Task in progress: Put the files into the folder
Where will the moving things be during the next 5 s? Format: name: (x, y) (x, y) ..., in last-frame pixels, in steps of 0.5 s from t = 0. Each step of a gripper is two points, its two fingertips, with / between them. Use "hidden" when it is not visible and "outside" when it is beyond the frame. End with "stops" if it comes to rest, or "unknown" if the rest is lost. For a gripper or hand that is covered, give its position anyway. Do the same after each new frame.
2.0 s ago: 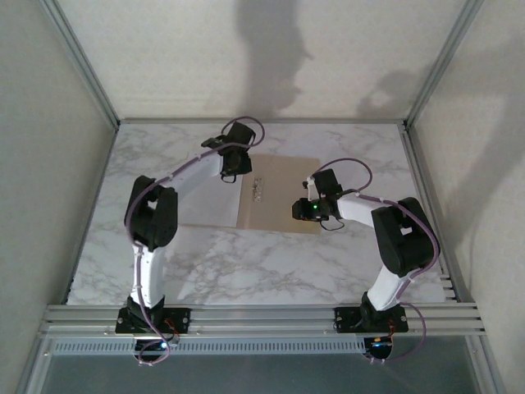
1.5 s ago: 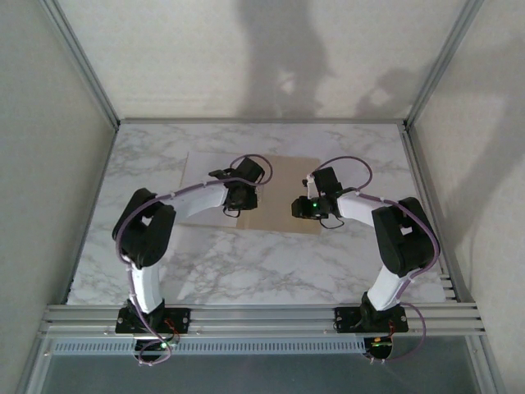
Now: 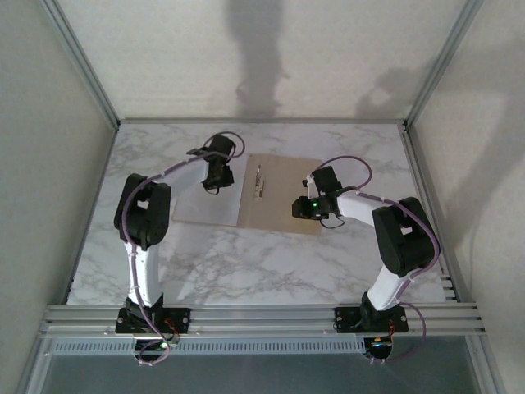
brown folder with metal clip: (249, 192) (243, 193) (237, 193) (231, 194) stops
white paper sheet: hidden hidden hidden hidden (318, 161) (321, 164) (324, 174) (331, 191) (337, 210) stops
robot's left gripper: (218, 183)/(225, 182) (195, 207)/(201, 205) (181, 208)/(187, 206) (175, 193)/(183, 190) (206, 166)/(215, 163) (213, 169)/(221, 167) (217, 174)/(226, 172) (215, 178)/(225, 176) (229, 182)/(238, 180) (287, 191)/(296, 191) (307, 208)/(317, 206)
robot's right gripper: (294, 213)/(301, 214) (285, 216)/(292, 216) (271, 217)/(278, 217) (292, 184)/(302, 184) (315, 163)/(324, 166) (333, 158)/(342, 163) (336, 167)/(345, 173) (341, 190)/(350, 197) (345, 215)/(353, 223) (349, 207)/(359, 215) (343, 199)/(355, 207)

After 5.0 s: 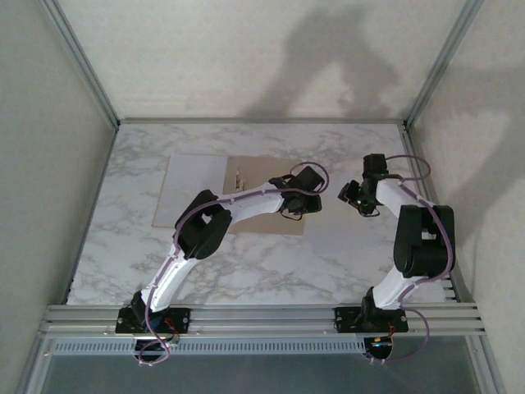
robot's left gripper: (307, 208)/(317, 206) (305, 214)/(317, 212) (303, 213)/(322, 210) (306, 208)/(328, 204) (309, 210)/(324, 209) (310, 213)/(325, 212) (309, 217)/(327, 215) (307, 217)/(324, 216) (305, 217)/(322, 216) stops
robot's right gripper: (343, 199)/(355, 206) (344, 201)/(356, 209) (348, 202)/(358, 210) (355, 203)/(363, 212) (356, 205)/(364, 215) (361, 212)/(374, 224) (362, 214)/(374, 224) (361, 214)/(372, 225) (359, 215)/(370, 225) (357, 215)/(368, 225) (355, 215)/(366, 224)

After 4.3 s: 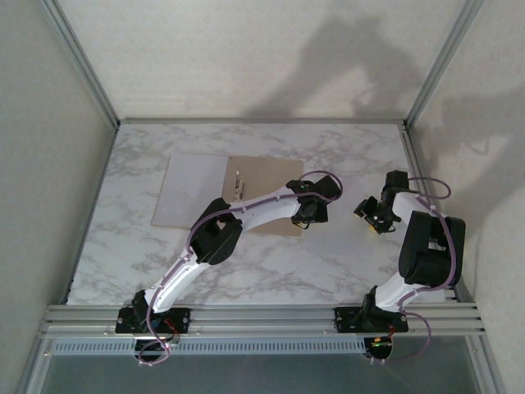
white paper sheet: (339, 213) (337, 213) (334, 212) (332, 211) (330, 209) (327, 207) (326, 207) (323, 206) (302, 185) (288, 156) (291, 149)
robot's left gripper: (303, 218)/(320, 217) (304, 219)/(319, 218) (304, 219)/(321, 217) (305, 219)/(326, 216) (305, 219)/(326, 216) (305, 219)/(323, 216) (307, 220)/(320, 217) (313, 213)/(323, 210) (298, 200)/(306, 196) (282, 159)/(289, 155) (294, 153)/(300, 150)
robot's right gripper: (358, 215)/(369, 225) (355, 215)/(366, 225) (353, 214)/(364, 223) (349, 211)/(359, 221) (346, 209)/(354, 220) (344, 208)/(352, 219) (335, 209)/(344, 220) (336, 197)/(345, 210) (336, 185)/(341, 200) (336, 160)/(336, 179) (334, 145)/(330, 161)

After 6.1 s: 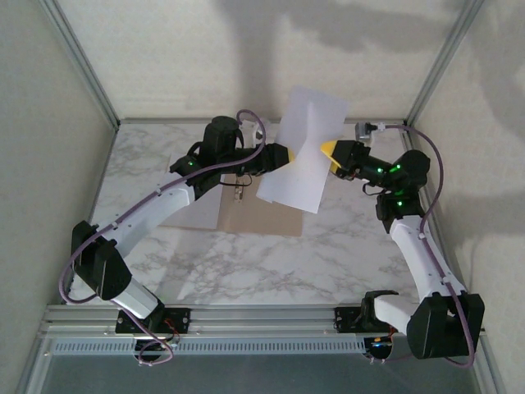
white paper sheet: (303, 149) (302, 149) (302, 148) (302, 150) (301, 155) (298, 162) (288, 174) (277, 186) (273, 196) (272, 198) (270, 189)
robot's left gripper: (287, 161)/(293, 158) (286, 160)/(293, 157) (288, 159)/(294, 156) (289, 157)/(295, 154) (275, 156)/(291, 149) (209, 162)/(230, 148) (187, 190)/(208, 176) (184, 190)/(205, 176) (184, 195)/(205, 180) stops
robot's right gripper: (321, 147)/(318, 154) (314, 153)/(313, 159) (312, 154)/(312, 160) (312, 155)/(312, 158) (311, 159)/(311, 159) (313, 170)/(313, 171) (295, 190)/(296, 190) (279, 180)/(279, 180) (286, 204)/(286, 204) (287, 202)/(287, 202) (277, 190)/(278, 190)

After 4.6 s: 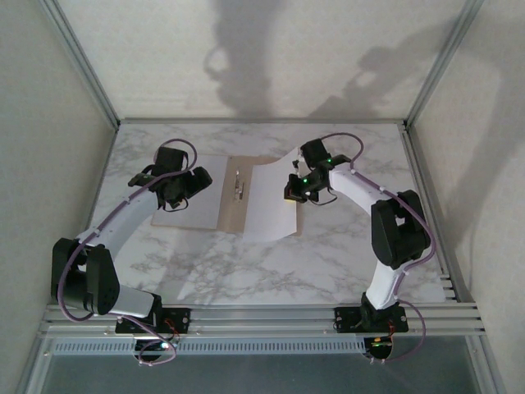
white paper sheet: (272, 197) (269, 187) (262, 185) (263, 190) (264, 191) (265, 189) (266, 187) stops
robot's right gripper: (286, 199)/(286, 199) (274, 188)/(274, 189) (265, 180)/(266, 180) (270, 187)/(270, 187) (274, 194)/(274, 194) (278, 196)/(278, 196) (275, 193)/(276, 193) stops

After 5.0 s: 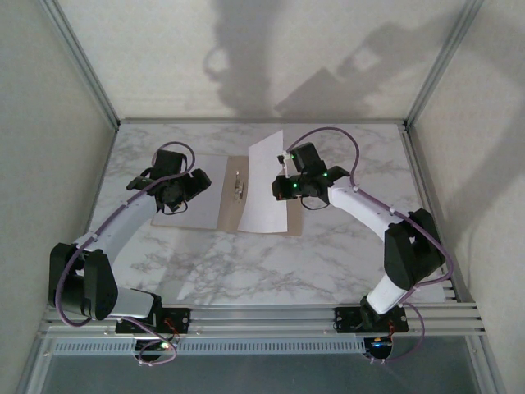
white paper sheet: (266, 185) (265, 184) (262, 184) (261, 185) (259, 188) (259, 192) (262, 195) (264, 193) stops
robot's right gripper: (274, 191)/(274, 191) (274, 191)/(274, 191) (272, 190)/(272, 190) (270, 191)/(270, 191) (269, 193)/(269, 193) (273, 192)/(276, 192) (274, 192)/(282, 192) (275, 190)/(285, 190) (277, 194)/(286, 194) (283, 195)/(286, 196) (284, 194)/(286, 194)

